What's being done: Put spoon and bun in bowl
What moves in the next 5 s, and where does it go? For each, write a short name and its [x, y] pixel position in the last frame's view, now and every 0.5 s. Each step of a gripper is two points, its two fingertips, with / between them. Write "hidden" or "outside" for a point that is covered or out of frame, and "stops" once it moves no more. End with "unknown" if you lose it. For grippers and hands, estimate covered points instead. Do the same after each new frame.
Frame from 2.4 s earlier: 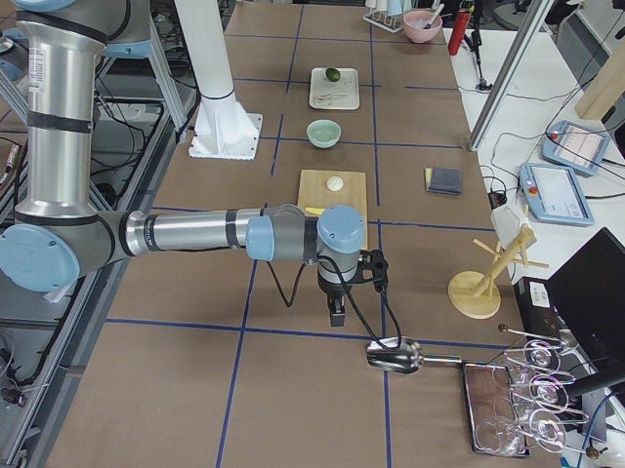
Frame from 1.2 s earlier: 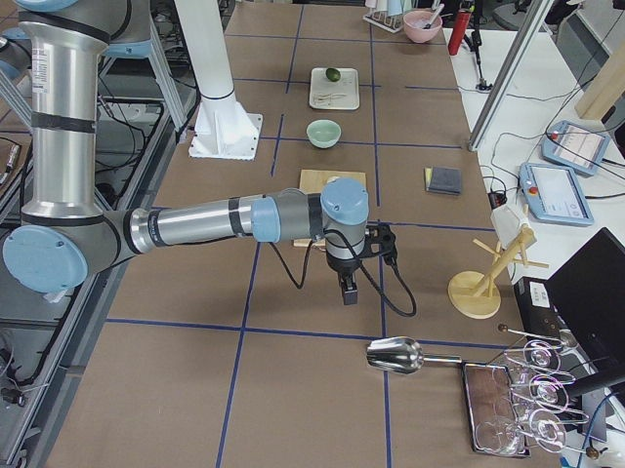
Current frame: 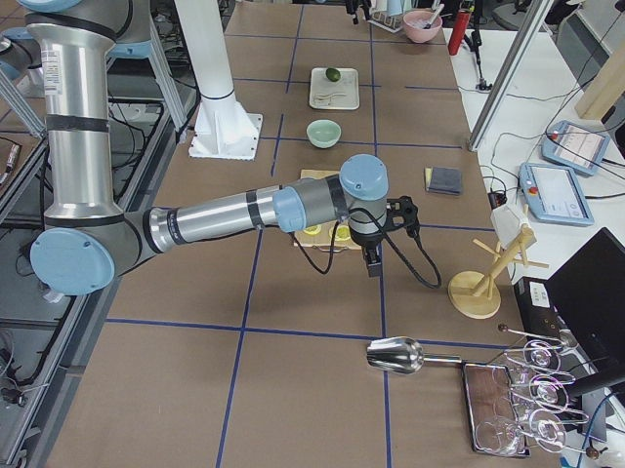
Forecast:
white spoon: [330, 96] [330, 96] [330, 96] [330, 96] [330, 96] [330, 96] [330, 97] [331, 98] [331, 103] [329, 120] [332, 125]
robot's left gripper: [366, 20]/[355, 24] [350, 52]/[345, 58] [338, 72]/[339, 80] [336, 88]/[338, 94] [334, 91]/[336, 96] [333, 93]/[334, 97] [333, 95]/[333, 97] [334, 94]/[335, 95] [338, 103]/[339, 104] [331, 120]/[333, 122] [326, 120]/[330, 126]

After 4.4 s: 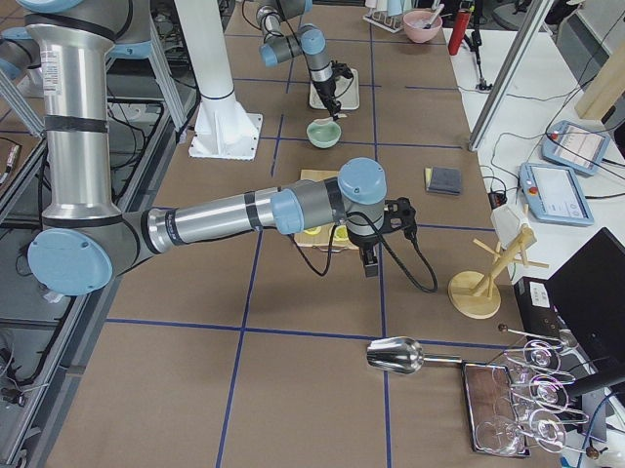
round white bun: hidden hidden hidden hidden hidden [335, 183] [335, 183] [335, 183] [335, 183] [335, 183] [331, 167]
robot's left gripper: [333, 118]/[335, 120] [327, 122]/[330, 126] [326, 100]/[329, 110] [353, 60]/[348, 70] [367, 19]/[359, 29] outside outside outside stops
robot's right gripper: [363, 238]/[370, 270] [363, 238]/[370, 270] [363, 229]/[371, 261] [359, 201]/[371, 230] [363, 176]/[373, 200] [358, 151]/[366, 172] [339, 153]/[346, 170] [336, 164]/[342, 181] [334, 170]/[340, 183] [334, 181]/[336, 187] [335, 166]/[336, 167]

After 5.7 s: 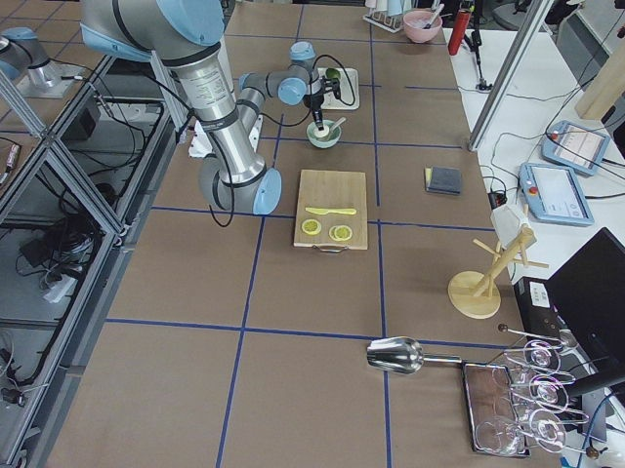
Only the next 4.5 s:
robot's right gripper: [321, 128]/[321, 130] [325, 119]/[327, 131] [360, 134]/[368, 151] [383, 186]/[400, 207] [356, 245]/[370, 274] [331, 278]/[338, 311] stops

